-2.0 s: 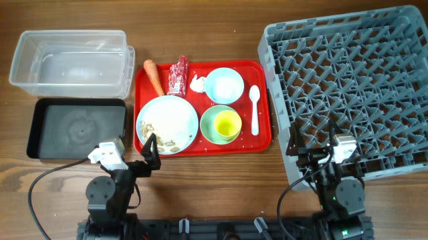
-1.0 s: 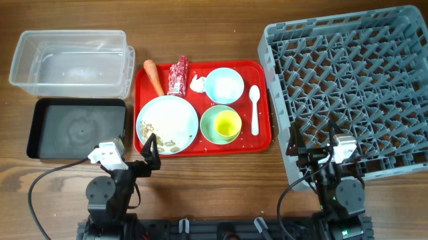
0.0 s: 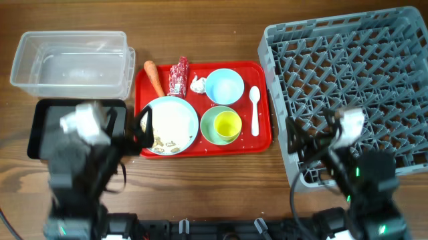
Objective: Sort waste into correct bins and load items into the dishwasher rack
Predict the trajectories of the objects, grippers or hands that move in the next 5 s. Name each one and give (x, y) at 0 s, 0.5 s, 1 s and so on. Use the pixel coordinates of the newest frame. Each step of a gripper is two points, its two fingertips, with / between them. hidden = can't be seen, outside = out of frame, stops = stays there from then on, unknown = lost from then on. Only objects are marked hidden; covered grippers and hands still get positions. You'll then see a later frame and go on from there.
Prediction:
yellow cup: (227, 125) (227, 125) (227, 124) (218, 108) (204, 80) (200, 69) (214, 74) (271, 96) (315, 117) (306, 129) (306, 129)
robot's left gripper: (117, 109)/(150, 106) (170, 96)/(198, 85) (206, 114)/(220, 114) (213, 117)/(213, 117) (179, 75)/(179, 75) (191, 73)/(191, 73) (192, 74)/(192, 74) (191, 80)/(194, 66) (173, 84)/(189, 69) (172, 86)/(188, 71) (128, 97)/(151, 75)
robot's right gripper: (287, 116)/(322, 108) (260, 92)/(292, 89) (287, 78)/(319, 90) (287, 82)/(319, 94) (261, 72)/(281, 70) (205, 100)/(212, 81) (203, 90)/(207, 64) (212, 84)/(218, 69) (319, 122)/(341, 132) (296, 105)/(326, 117) (232, 114)/(253, 113)

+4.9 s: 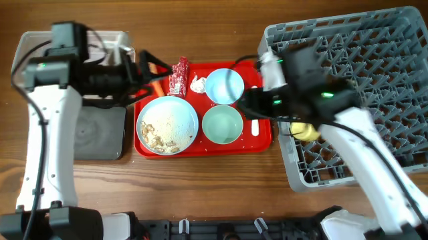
green bowl: (222, 125) (228, 127) (253, 111) (307, 68) (346, 43) (342, 57) (325, 79) (325, 79) hidden hidden (324, 80)
light blue bowl: (224, 86) (224, 86) (224, 86) (224, 86) (224, 86) (224, 86) (224, 86) (225, 91) (282, 48) (349, 47) (387, 55)
robot's left gripper: (153, 90)/(171, 71) (64, 116)/(98, 90) stops
robot's right gripper: (237, 106)/(258, 103) (239, 126)/(242, 126) (282, 90)/(283, 90) (356, 39)/(356, 39) (360, 42)/(360, 42) (348, 62)/(359, 58) (261, 70)/(284, 63) (236, 103)/(241, 104) (297, 63)/(297, 63) (415, 51)/(415, 51) (399, 53)/(399, 53)

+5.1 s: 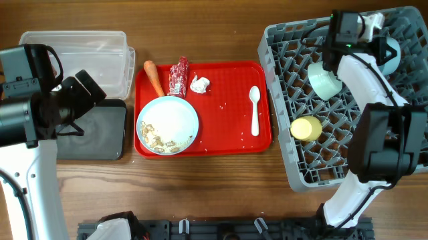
green bowl: (324, 80) (317, 85) (321, 81) stops
light blue bowl: (386, 56) (377, 56) stops
white plastic spoon: (255, 110) (255, 110) (255, 110) (253, 111) (287, 83) (290, 93) (289, 97) stops
robot's left gripper: (61, 116)/(95, 90) (61, 116)/(95, 90) (61, 116)/(95, 90) (61, 116)/(95, 90) (61, 116)/(95, 90) (61, 116)/(95, 90) (61, 116)/(95, 90) (61, 116)/(96, 90) (61, 116)/(96, 90) (71, 102)/(102, 75) (191, 90)/(209, 88)
robot's right gripper: (394, 53)/(397, 52) (310, 54)/(343, 45) (250, 100)/(267, 98) (251, 113)/(255, 113) (283, 76)/(284, 76) (280, 81)/(297, 77) (295, 113)/(337, 96) (304, 117)/(345, 111) (294, 123)/(329, 119) stops

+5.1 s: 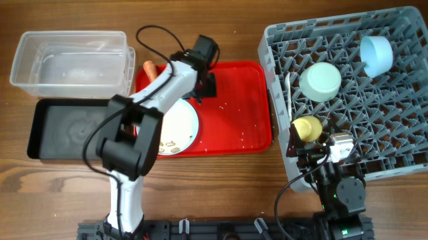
red snack wrapper: hidden hidden (178, 77) (178, 77) (176, 77) (150, 74) (124, 70) (107, 67) stops
orange carrot: (154, 78) (154, 78) (154, 78) (154, 78) (154, 78) (154, 78) (154, 78) (154, 78) (147, 82) (93, 104) (91, 135)
robot's left gripper: (193, 94)/(210, 92) (191, 92)/(193, 92) (101, 67)/(124, 51) (168, 79)/(193, 77) (182, 80)/(182, 80) (94, 45)/(107, 38) (136, 54)/(158, 47) (150, 79)/(164, 73) (149, 75)/(155, 73) (82, 100)/(87, 95) (85, 148)/(91, 137)

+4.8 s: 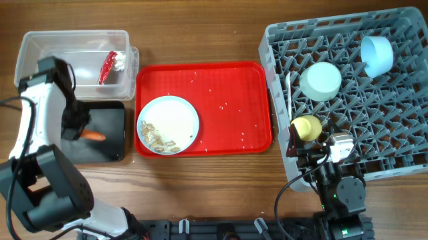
orange carrot: (87, 134) (100, 138) stops
light blue plate: (167, 125) (167, 125) (167, 125) (159, 119) (130, 114) (92, 112) (88, 107) (140, 81) (220, 73) (285, 70) (284, 70)
rice and food scraps: (162, 133) (162, 133) (162, 133) (155, 129) (126, 130) (93, 134) stops
robot's left gripper: (79, 138)/(82, 133) (104, 108)/(117, 91) (193, 121)/(207, 122) (191, 127)/(191, 127) (156, 108)/(157, 108) (106, 94)/(106, 94) (59, 105)/(59, 105) (154, 70)/(154, 70) (289, 32)/(289, 32) (275, 56)/(291, 39) (136, 87)/(169, 74)

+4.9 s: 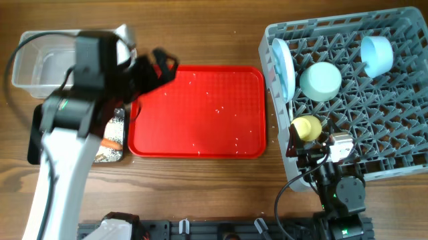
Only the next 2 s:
robot's left gripper: (149, 77)/(179, 61) (97, 119)/(138, 109) (108, 131)/(147, 134) (121, 125)/(156, 130) (121, 125)/(156, 130)

